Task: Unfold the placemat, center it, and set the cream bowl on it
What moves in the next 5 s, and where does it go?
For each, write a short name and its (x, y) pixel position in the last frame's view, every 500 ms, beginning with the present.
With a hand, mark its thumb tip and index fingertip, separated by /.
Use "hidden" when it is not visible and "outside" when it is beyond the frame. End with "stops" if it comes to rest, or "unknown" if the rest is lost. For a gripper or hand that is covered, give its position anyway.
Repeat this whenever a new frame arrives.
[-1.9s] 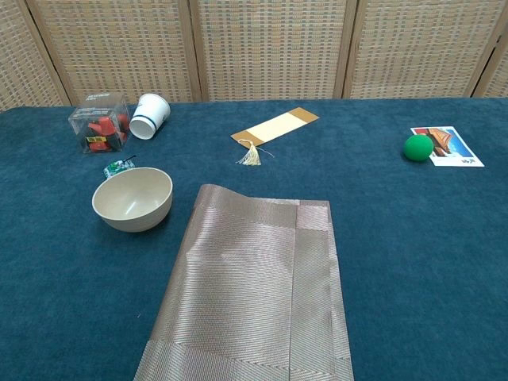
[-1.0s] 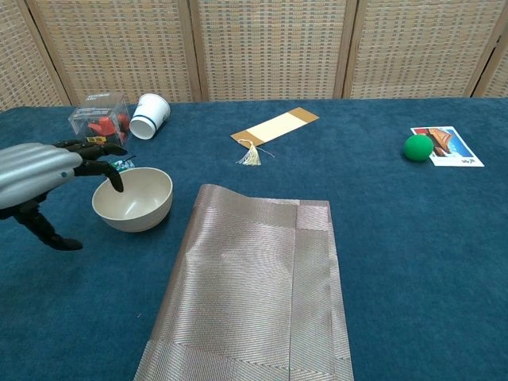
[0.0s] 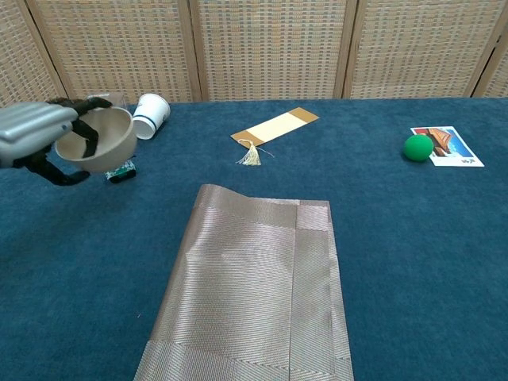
cream bowl: (97, 140) (28, 140) (4, 156) (11, 166) (14, 166) hidden (14, 166) hidden hidden hidden hidden
left robot hand: (87, 174)/(86, 156) outside (0, 200)/(8, 187) (34, 162)/(57, 108) (137, 189)/(177, 140) (247, 295)/(309, 274) (260, 364)/(361, 360) (297, 378)/(395, 379) (306, 379)/(381, 379) (303, 379)/(369, 379) (308, 379)/(358, 379)

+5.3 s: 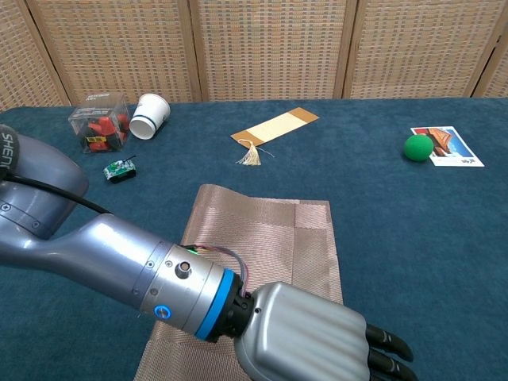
woven taupe placemat: (251, 291) (248, 291) (242, 290) (240, 290) (241, 289) (242, 288) (225, 278) (176, 258) (147, 272) (153, 278) (156, 278)
left robot hand: (314, 379)/(353, 379) (318, 379)/(337, 379) (317, 379)/(330, 379) (322, 379)/(332, 379) (318, 358)/(324, 359) (256, 287)/(262, 289) (117, 230)/(124, 230) (17, 229)/(18, 227) outside outside outside

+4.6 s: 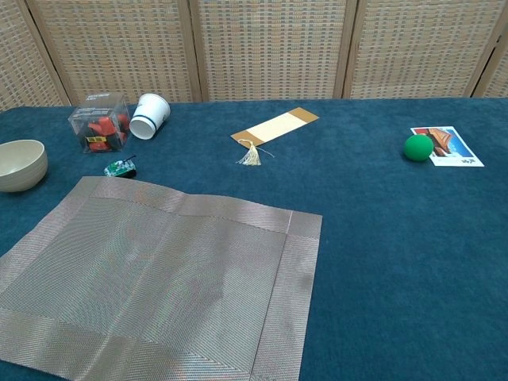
woven taupe placemat: (156, 278) (156, 278) (156, 278) (156, 278) (156, 278) (156, 278) (156, 278) (156, 278) (152, 277) (146, 274) (141, 271)
right robot hand: outside outside outside (422, 371)/(297, 336) (351, 379)/(240, 368) (332, 379)/(229, 371) (315, 379)/(215, 358) (302, 379)/(207, 368) (287, 379)/(196, 361) (268, 373)/(191, 349) (249, 356)/(198, 342)

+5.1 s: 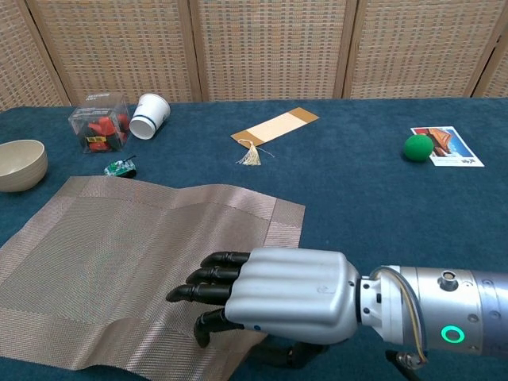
woven taupe placemat: (141, 271) (146, 278) (152, 282) (218, 283) (259, 290) (273, 297) stops
right robot hand: (248, 352)/(203, 345) (243, 338)/(234, 346) (256, 323)/(248, 333) (364, 278)/(363, 294) (427, 286)/(428, 304) (437, 328)/(437, 344) (480, 358)/(375, 317) (505, 247)/(422, 188) outside outside outside

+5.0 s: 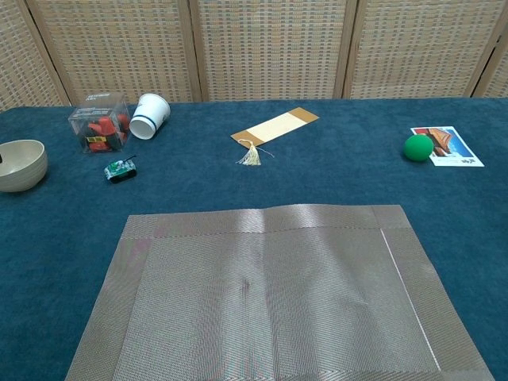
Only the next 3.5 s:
cream bowl: (14, 166) (9, 162) (29, 132) (152, 146) (252, 231) (280, 279) (274, 292) (272, 293)
left robot hand: (0, 194)/(1, 160) (4, 190)/(2, 164) (25, 162)/(20, 133) (132, 180)/(137, 152) (216, 260)/(221, 246) (221, 314)/(266, 290) (204, 309)/(300, 248) (133, 205)/(216, 111)

